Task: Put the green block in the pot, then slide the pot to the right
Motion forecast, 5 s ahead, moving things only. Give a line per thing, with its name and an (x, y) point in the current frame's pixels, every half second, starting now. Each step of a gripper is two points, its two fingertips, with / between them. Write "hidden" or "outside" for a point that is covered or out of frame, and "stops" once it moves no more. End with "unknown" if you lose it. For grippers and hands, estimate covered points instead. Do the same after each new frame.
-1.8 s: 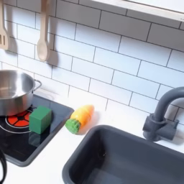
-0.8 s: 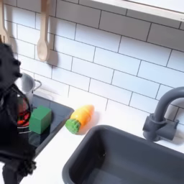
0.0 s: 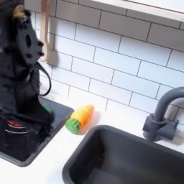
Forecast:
black robot gripper: (0, 138)/(33, 152) (3, 118)/(38, 132) (15, 107)/(47, 119) (23, 101)/(53, 113) (27, 101)/(56, 112) (29, 102)/(57, 113) (30, 103)/(56, 114) (26, 108)/(51, 119) (24, 114)/(49, 126) (24, 120)/(49, 132) (25, 122)/(50, 134)

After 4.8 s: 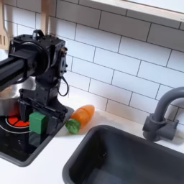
green block: (40, 120) (40, 120) (41, 120) (41, 120) (35, 109) (23, 99) (15, 86) (12, 75) (10, 75) (6, 84) (4, 90)
black robot gripper: (25, 121)/(50, 134) (25, 123)/(51, 135) (30, 125)/(47, 133) (30, 125)/(47, 133) (25, 115)/(42, 122) (13, 104)/(31, 112) (5, 91)/(23, 98) (1, 80)/(19, 86) (2, 75)/(19, 82) (1, 73)/(17, 82) (0, 74)/(16, 83)

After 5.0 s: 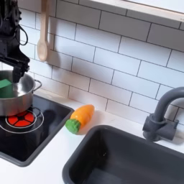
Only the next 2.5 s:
green block: (4, 90) (3, 90) (5, 93) (9, 100) (14, 105) (17, 109)
silver metal pot: (9, 93) (9, 93) (11, 95) (15, 99) (20, 105) (23, 110)
black robot gripper: (0, 74)/(16, 83) (0, 84)/(15, 93) (0, 92)/(16, 101) (0, 99)/(21, 109) (2, 104)/(27, 114) (4, 109)/(29, 119)

